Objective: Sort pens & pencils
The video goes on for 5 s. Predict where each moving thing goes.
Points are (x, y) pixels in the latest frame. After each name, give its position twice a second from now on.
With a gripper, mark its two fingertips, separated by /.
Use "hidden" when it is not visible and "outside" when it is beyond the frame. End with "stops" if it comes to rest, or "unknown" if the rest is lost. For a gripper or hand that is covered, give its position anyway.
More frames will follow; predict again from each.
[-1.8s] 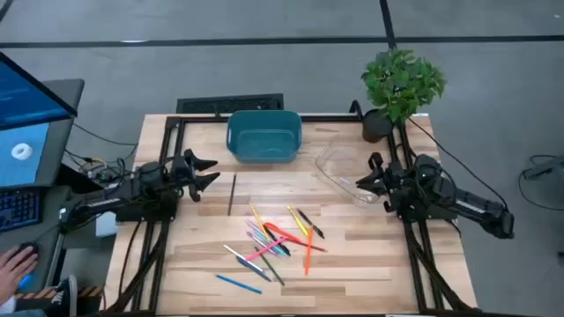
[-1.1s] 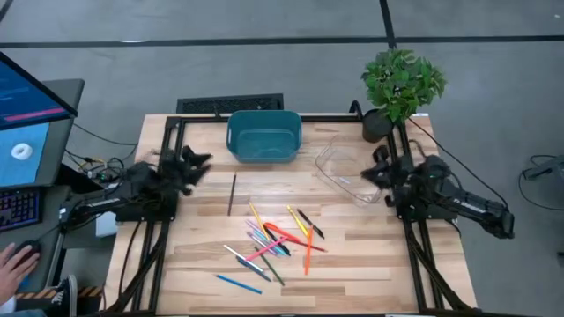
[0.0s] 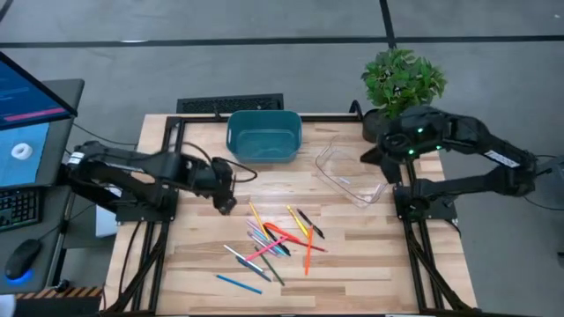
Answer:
black pencil: (232, 195) (232, 195) (232, 195) (234, 195) (255, 189) (263, 166) (260, 138) (260, 133) (259, 140) stops
robot's left gripper: (225, 187)/(233, 197) (220, 194)/(231, 198) (225, 198)/(236, 202) (232, 201)/(233, 201) (244, 199)/(244, 199) (264, 176)/(264, 176) (266, 138)/(266, 138) (255, 136)/(255, 136) (253, 140)/(253, 141) (263, 127)/(265, 138) (261, 190)/(261, 205)
robot's right gripper: (361, 162)/(361, 159) (361, 173)/(361, 170) stops

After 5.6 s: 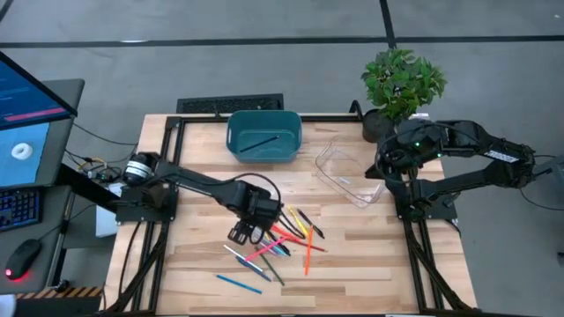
yellow pencil: (259, 221) (259, 221) (259, 221) (259, 221) (270, 209) (279, 193) (287, 175) (271, 116) (269, 123) (266, 139) (267, 149)
black pen: (278, 241) (278, 241) (278, 241) (278, 241) (291, 224) (296, 217) stops
red-orange pen: (282, 232) (282, 232) (282, 232) (282, 232) (295, 215) (300, 208) stops
yellow pen: (298, 221) (298, 221) (298, 221) (298, 221) (305, 215) stops
robot's left gripper: (257, 217)/(251, 228) (260, 208)/(253, 218) (260, 211)/(253, 220) (258, 215)/(255, 217) (258, 216)/(258, 216) (281, 207)/(281, 208) (289, 176)/(289, 177) (268, 122)/(268, 123) (260, 129)/(260, 129) (257, 143)/(257, 144) (256, 135)/(259, 144)

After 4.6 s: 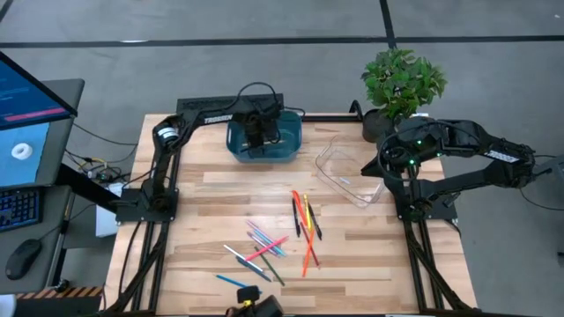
yellow pencil: (265, 143) (267, 151) (268, 158) stops
bright pink pencil: (266, 248) (266, 248) (266, 248) (266, 248) (266, 248) (266, 248) (266, 248) (266, 246) (266, 241) (265, 175) (263, 132)
robot's left gripper: (258, 143)/(258, 144) (260, 136)/(262, 146) (258, 173)/(260, 186) (247, 227)/(253, 238) (247, 241)/(253, 251) (249, 245)/(254, 255) (249, 247)/(254, 257) (250, 250)/(250, 251) (253, 251)/(254, 252) (259, 187)/(259, 188) (252, 141)/(252, 142)

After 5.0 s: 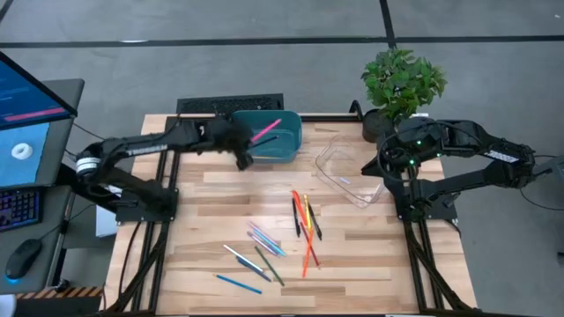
bright pink pencil: (263, 132) (257, 133) (261, 140) (267, 149) stops
blue pencil: (239, 284) (239, 284) (239, 284) (239, 284) (239, 284) (239, 284) (239, 284) (238, 282) (237, 270) (244, 235) (250, 201)
robot's left gripper: (252, 141)/(252, 142) (245, 140)/(245, 141) (246, 140)/(247, 144) (254, 135)/(257, 144) (246, 212)/(245, 225) (232, 269)/(232, 281) (230, 276)/(230, 287) (236, 275)/(235, 287) (234, 279)/(234, 279) (237, 284)/(237, 284) (249, 242)/(249, 242)

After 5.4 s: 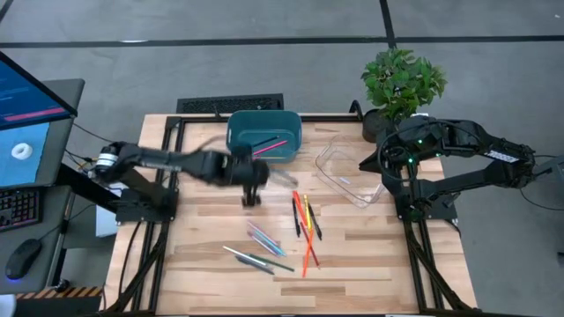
blue pencil: (255, 173) (257, 160) (259, 148) stops
green pencil: (271, 262) (271, 262) (271, 262) (271, 262) (271, 262) (271, 262) (271, 262) (271, 262) (271, 262) (271, 262) (277, 246)
robot's left gripper: (261, 174)/(261, 174) (260, 131)/(260, 131) (259, 141)/(259, 142) (260, 135)/(261, 143) (265, 138)/(265, 148) (247, 201)/(246, 213) (243, 235)/(242, 248) (233, 243)/(232, 254) (232, 245)/(231, 255) (231, 246)/(229, 253) (226, 249)/(226, 250)

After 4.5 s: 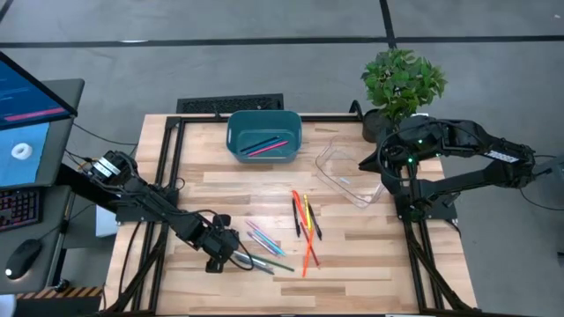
white pencil: (244, 255) (246, 250) (248, 250) (259, 224) (272, 176) (272, 126) (268, 137) (264, 141) (262, 145) stops
green pencil: (271, 262) (277, 246) (279, 241) stops
light blue pen: (270, 243) (273, 236) (275, 232) stops
robot's left gripper: (231, 246)/(229, 253) (226, 249)/(226, 250) (229, 249)/(229, 250) (239, 243)/(239, 243) (255, 181)/(255, 181) (254, 125)/(254, 126) (255, 137)/(255, 138) (253, 141)/(253, 142) (253, 134)/(255, 143) (261, 154)/(261, 167) (255, 221)/(253, 236)

